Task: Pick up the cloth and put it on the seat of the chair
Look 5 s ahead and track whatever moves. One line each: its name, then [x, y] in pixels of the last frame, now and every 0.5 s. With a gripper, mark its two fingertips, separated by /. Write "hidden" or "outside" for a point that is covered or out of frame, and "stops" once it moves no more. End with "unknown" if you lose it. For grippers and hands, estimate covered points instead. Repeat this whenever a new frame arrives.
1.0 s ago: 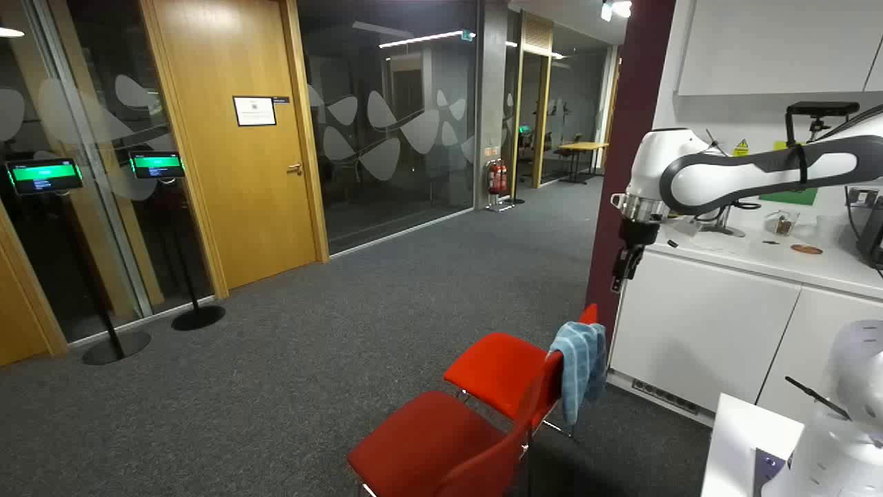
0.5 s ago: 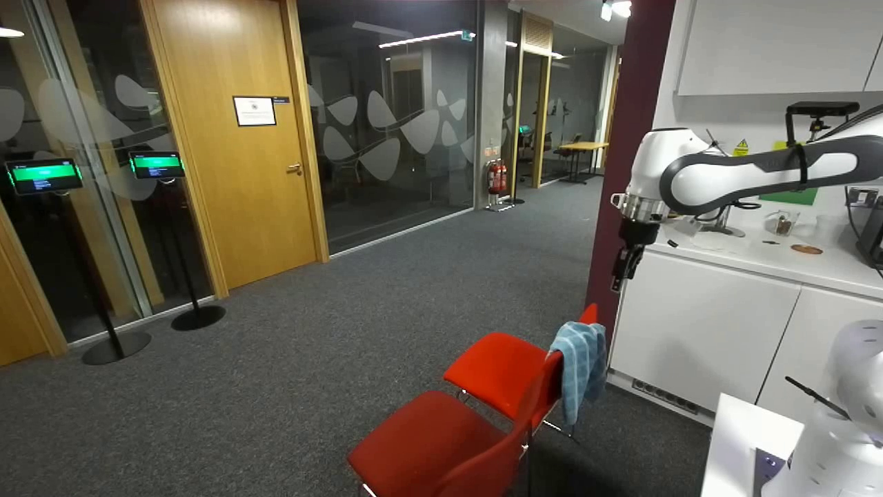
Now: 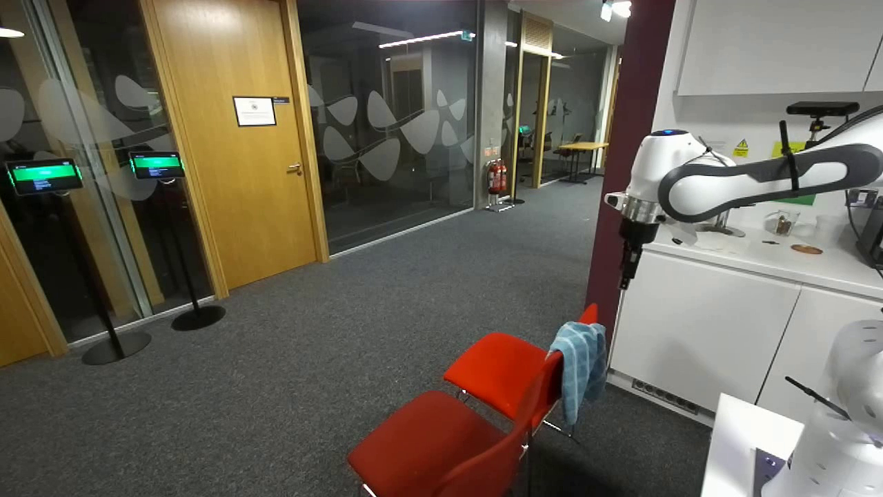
gripper: [622, 269]/[621, 288] [602, 271]/[611, 290] [588, 277]/[597, 295] [589, 281]/[597, 299] [583, 292]/[590, 305] [579, 306]/[583, 314] [571, 308]/[575, 315] [571, 310]/[574, 321] [577, 319]/[580, 331] [580, 331]/[583, 340] [580, 332]/[580, 334]

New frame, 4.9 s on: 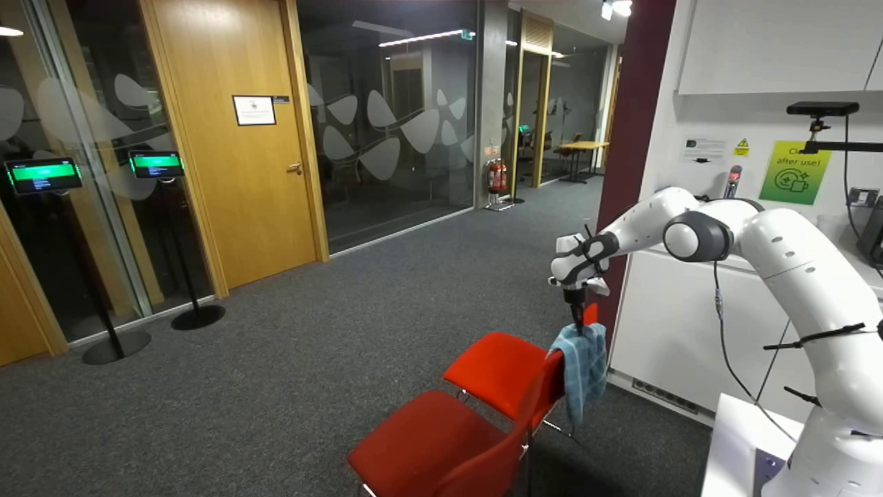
blue striped cloth: [582, 364] [584, 349] [573, 320] [545, 301] [532, 294] [533, 299] [528, 297] [517, 292] [506, 369] [505, 380] [505, 380]
gripper: [580, 333]/[581, 336] [578, 313]/[578, 313] [562, 281]/[562, 282] [536, 261]/[537, 261] [536, 253]/[536, 254] [541, 266]/[541, 266] [533, 263]/[533, 263] [523, 259]/[523, 260] [521, 255]/[524, 263] [519, 245]/[526, 262] [527, 240]/[533, 255]

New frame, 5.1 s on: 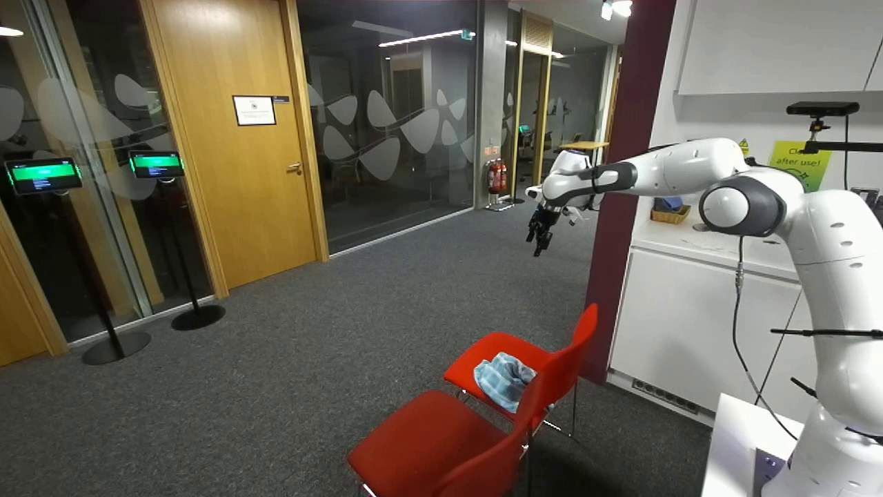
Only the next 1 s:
gripper: [529, 241]/[534, 256] [537, 255]/[537, 265] [535, 265]/[529, 272]

